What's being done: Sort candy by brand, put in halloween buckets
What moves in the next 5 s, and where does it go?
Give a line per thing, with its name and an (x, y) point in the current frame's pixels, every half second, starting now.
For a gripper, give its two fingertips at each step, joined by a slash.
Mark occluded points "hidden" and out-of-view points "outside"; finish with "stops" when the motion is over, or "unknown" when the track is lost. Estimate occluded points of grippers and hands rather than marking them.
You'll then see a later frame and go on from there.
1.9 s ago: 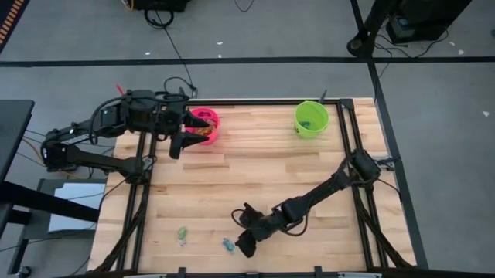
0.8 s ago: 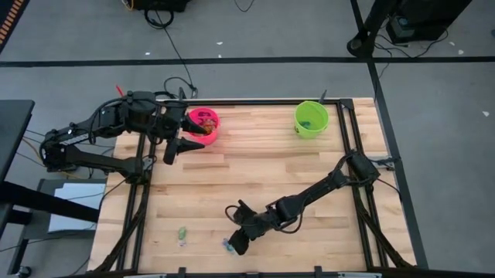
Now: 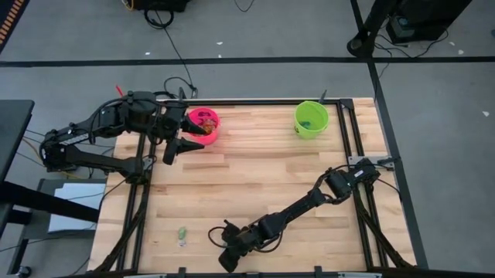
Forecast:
blue wrapped candy: hidden hidden (229, 246) (230, 246) (227, 240) (229, 213) (247, 163) (293, 122) (316, 118) (311, 112) (308, 107)
robot's left gripper: (206, 133)/(204, 146) (206, 133)/(204, 147) (206, 133)/(204, 146) (206, 133)/(204, 146) (206, 133)/(204, 146) (206, 133)/(204, 146) (206, 132)/(204, 146) (207, 125)/(207, 138) (210, 117)/(210, 131) (223, 116)/(224, 129) (223, 115)/(223, 128)
robot's right gripper: (223, 259)/(227, 253) (227, 252)/(230, 246) (233, 250)/(236, 243) (235, 250)/(236, 247) (234, 244)/(234, 244) (232, 221)/(232, 221) (251, 169)/(251, 168) (296, 129)/(296, 129) (320, 125)/(320, 125) (312, 115)/(312, 115) (309, 112)/(310, 112)

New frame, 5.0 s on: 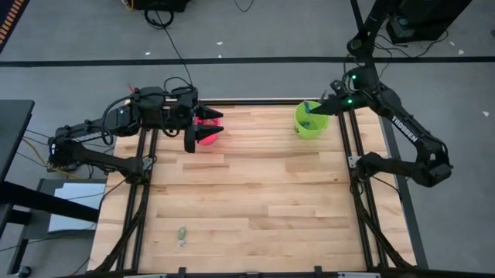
blue wrapped candy: (308, 107) (318, 106) (320, 107) hidden hidden hidden hidden hidden hidden hidden hidden
robot's left gripper: (223, 115)/(223, 128) (222, 112)/(223, 125) (221, 107)/(224, 120) (221, 105)/(224, 117) (217, 111)/(218, 126) (183, 160)/(182, 172) (163, 182)/(159, 194) (180, 220)/(175, 231) (183, 231)/(176, 242) (185, 228)/(176, 237) (186, 227)/(176, 234)
robot's right gripper: (309, 112)/(310, 112) (321, 109)/(321, 109) (321, 111)/(321, 111) (315, 113)/(316, 113) (306, 119)/(309, 118) (281, 119)/(282, 117) (278, 123)/(279, 121) (278, 123)/(279, 120) (279, 124)/(279, 121) (278, 128)/(278, 126) (277, 129)/(277, 127)

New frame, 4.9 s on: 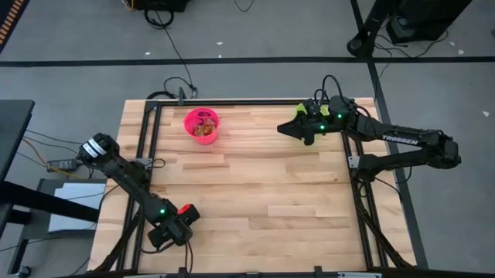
green wrapped candy: hidden hidden hidden hidden hidden (262, 143) (262, 146) (264, 147) (267, 149) (268, 151) (269, 153)
robot's left gripper: (185, 227)/(175, 234) (183, 227)/(177, 231) (183, 222)/(182, 222) (207, 194)/(207, 195) (251, 158)/(252, 159) (263, 146)/(263, 146) (261, 148)/(261, 148) (264, 150)/(264, 150) (267, 151)/(267, 152) stops
robot's right gripper: (277, 130)/(277, 127) (278, 128)/(277, 126) (277, 129)/(277, 126) (277, 136)/(276, 133) (276, 141)/(275, 138) (275, 140)/(275, 135) (278, 138)/(275, 131) (277, 141)/(272, 132) (271, 147)/(266, 138) (268, 149)/(265, 144) (267, 147)/(267, 147)

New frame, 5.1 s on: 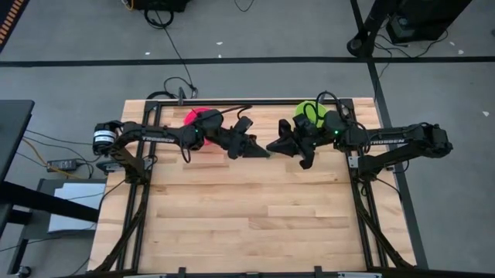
green wrapped candy: (269, 154) (272, 151) (282, 133) hidden hidden hidden hidden (309, 123) stops
robot's left gripper: (269, 155)/(269, 155) (260, 168)/(255, 170) (255, 155)/(247, 158) (235, 133)/(234, 141) (218, 125)/(220, 134) (215, 122)/(217, 130) (180, 120)/(183, 130) (146, 124)/(149, 133) (180, 132)/(182, 142) (185, 129)/(190, 138) (179, 124)/(186, 130)
robot's right gripper: (268, 148)/(267, 148) (265, 147)/(265, 147) (282, 125)/(282, 125) (297, 112)/(297, 112) (310, 108)/(311, 107) (301, 108)/(306, 105) (305, 103)/(306, 100) (370, 124)/(367, 117) (346, 140)/(344, 132) (330, 131)/(331, 123) (324, 120)/(328, 114)

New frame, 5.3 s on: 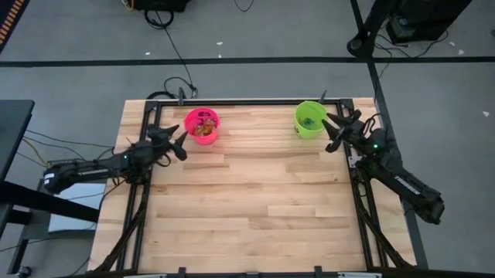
robot's left gripper: (180, 126)/(188, 133) (180, 128)/(188, 135) (191, 142)/(197, 149) (197, 151)/(203, 160) (194, 157)/(199, 167) (199, 175)/(199, 187) (193, 173)/(191, 186) (191, 178)/(188, 190) (193, 155)/(194, 167) stops
robot's right gripper: (322, 119)/(327, 113) (319, 122)/(324, 116) (308, 150)/(309, 143) (306, 157)/(307, 149) (306, 155)/(308, 147) (307, 155)/(308, 147) (307, 155)/(308, 147) (307, 155)/(308, 147) (308, 149)/(310, 142) stops

